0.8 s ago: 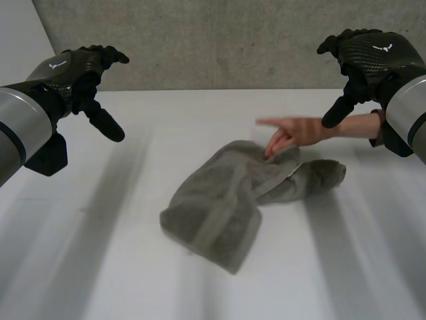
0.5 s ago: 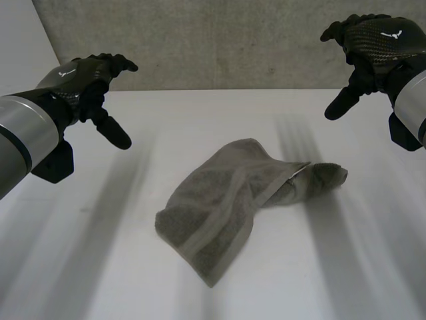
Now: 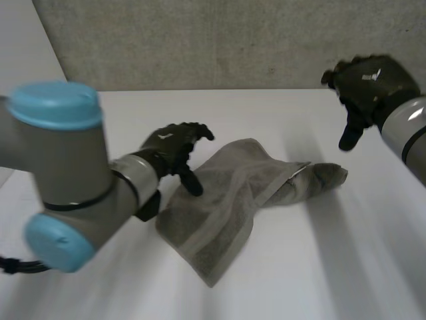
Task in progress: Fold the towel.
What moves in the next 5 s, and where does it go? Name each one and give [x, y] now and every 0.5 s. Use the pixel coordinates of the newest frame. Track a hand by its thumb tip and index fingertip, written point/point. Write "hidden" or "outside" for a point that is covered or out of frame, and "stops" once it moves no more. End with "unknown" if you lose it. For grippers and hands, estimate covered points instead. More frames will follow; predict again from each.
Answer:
gray towel: [238, 200] [241, 199] [236, 196] [232, 194] [231, 193] [232, 195] [225, 184] [206, 72] [225, 154] [229, 185] [224, 184]
left black-gloved robot hand: [198, 192]/[212, 138] [233, 185]/[244, 166] [189, 210]/[201, 182] [146, 234]/[159, 197] [152, 218]/[163, 186] [178, 181]/[183, 161] [147, 155]/[152, 136] [109, 58]/[116, 42] [125, 137]/[133, 119] [140, 180]/[148, 162] [144, 187]/[152, 170]
right black-gloved robot hand: [344, 147]/[324, 82] [331, 204]/[315, 154] [320, 213]/[303, 176] [309, 222]/[292, 198] [308, 225]/[293, 206] [321, 222]/[306, 204] [353, 188]/[334, 169] [361, 38]/[352, 19] [338, 127]/[326, 111] [338, 165]/[325, 123] [330, 175]/[318, 136]

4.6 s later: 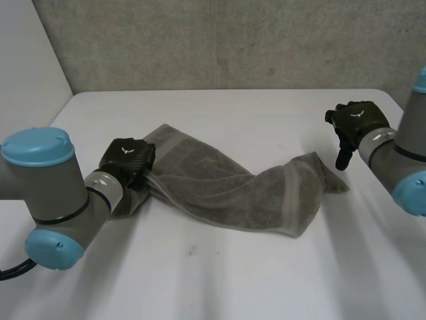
gray towel: [228, 186] [223, 183] [218, 180] [218, 178] [226, 184] [240, 148] [228, 122] [222, 153] [221, 161] stops
left black-gloved robot hand: [142, 185]/[150, 167] [144, 188]/[152, 170] [146, 191]/[154, 174] [144, 193]/[152, 176] [139, 205]/[147, 188] [126, 139]/[134, 122] [117, 125]/[126, 111] [118, 187]/[130, 167] [119, 199]/[131, 178] [120, 196]/[130, 177] [112, 197]/[122, 181]
right black-gloved robot hand: [340, 167]/[327, 119] [328, 177]/[316, 140] [316, 187]/[305, 161] [324, 197]/[312, 177] [350, 216]/[333, 198] [355, 127]/[340, 110] [336, 127]/[323, 109] [329, 193]/[315, 175] [332, 203]/[319, 186] [337, 200]/[326, 183] [337, 201]/[326, 184]

